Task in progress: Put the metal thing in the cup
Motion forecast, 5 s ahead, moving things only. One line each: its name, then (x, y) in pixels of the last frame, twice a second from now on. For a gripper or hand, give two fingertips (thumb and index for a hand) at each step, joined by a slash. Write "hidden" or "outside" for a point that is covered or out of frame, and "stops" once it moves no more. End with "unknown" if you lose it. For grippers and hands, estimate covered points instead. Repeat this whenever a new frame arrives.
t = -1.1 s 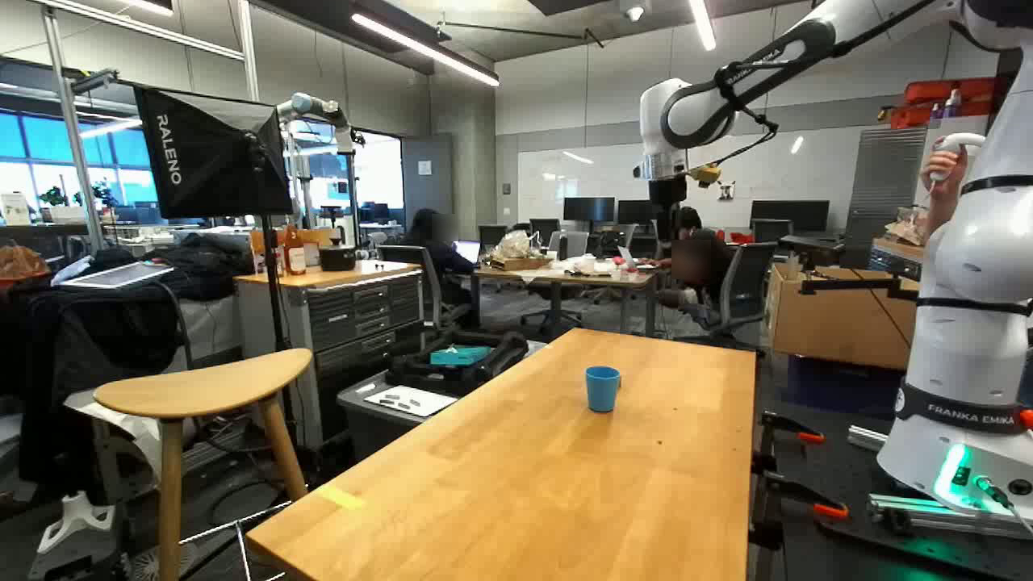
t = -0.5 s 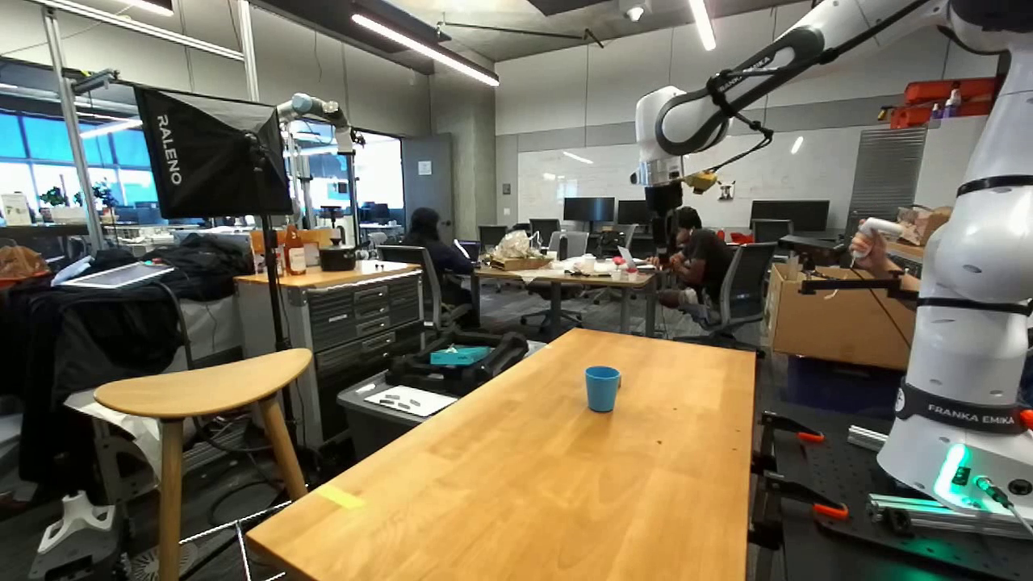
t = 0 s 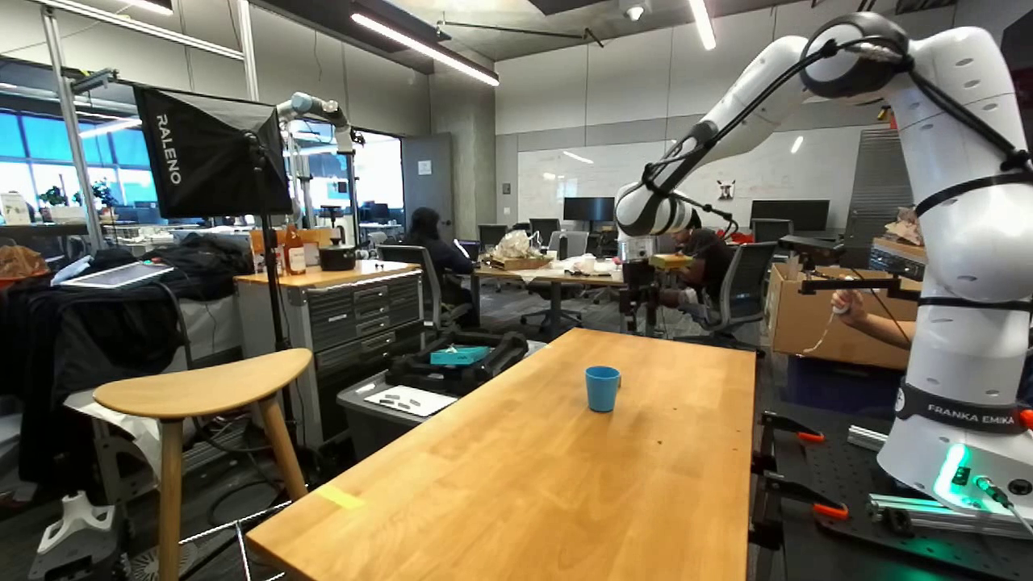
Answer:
small metal piece: (618, 384) (618, 384) (618, 384) (618, 384) (618, 384) (621, 383) (620, 343) (617, 336) (610, 350) (602, 366) hidden
human hand: (849, 290)/(834, 295) (854, 295)/(839, 300) (875, 295)/(860, 302) (881, 284)/(865, 290) (883, 281)/(868, 287) (887, 269)/(870, 272) (888, 234)/(866, 240) (863, 241)/(846, 253) (844, 253)/(828, 265) (836, 261)/(818, 269) (851, 242)/(834, 251)
gripper: (653, 323)/(635, 329) (631, 365)/(609, 371) (624, 379)/(601, 383) (632, 388)/(608, 391) (625, 379)/(606, 381) (627, 382)/(619, 382) (627, 347)/(619, 346) (626, 333)/(619, 331) (616, 353)/(608, 351) (609, 371)/(602, 369) (603, 368)/(594, 366)

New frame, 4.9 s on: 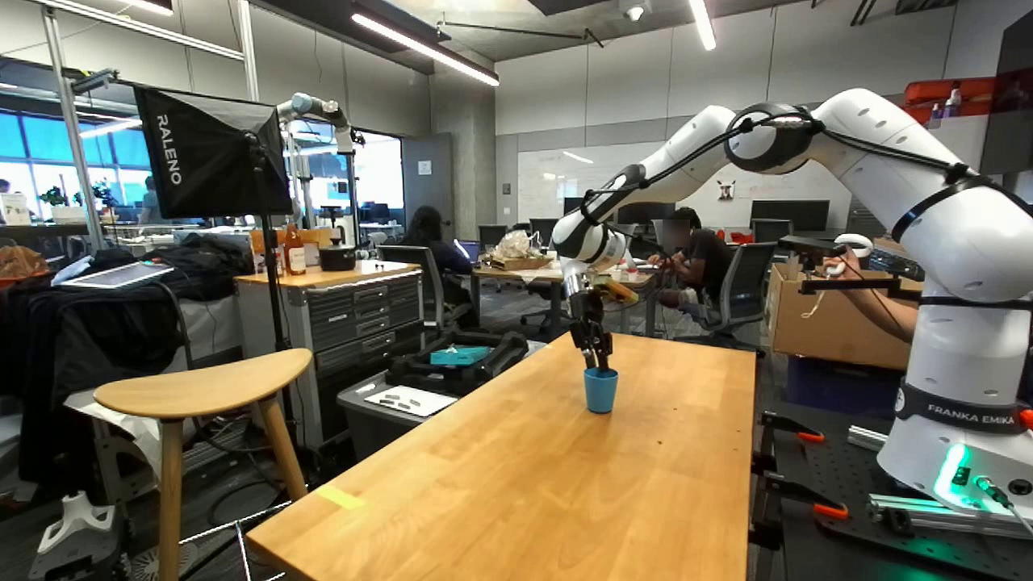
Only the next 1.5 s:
human hand: (846, 253)/(828, 263) (864, 210)/(849, 219) (877, 179)/(864, 192) (886, 157)/(873, 169)
gripper: (607, 371)/(595, 368) (596, 354)/(595, 354) (606, 310)/(598, 309) (614, 269)/(603, 268)

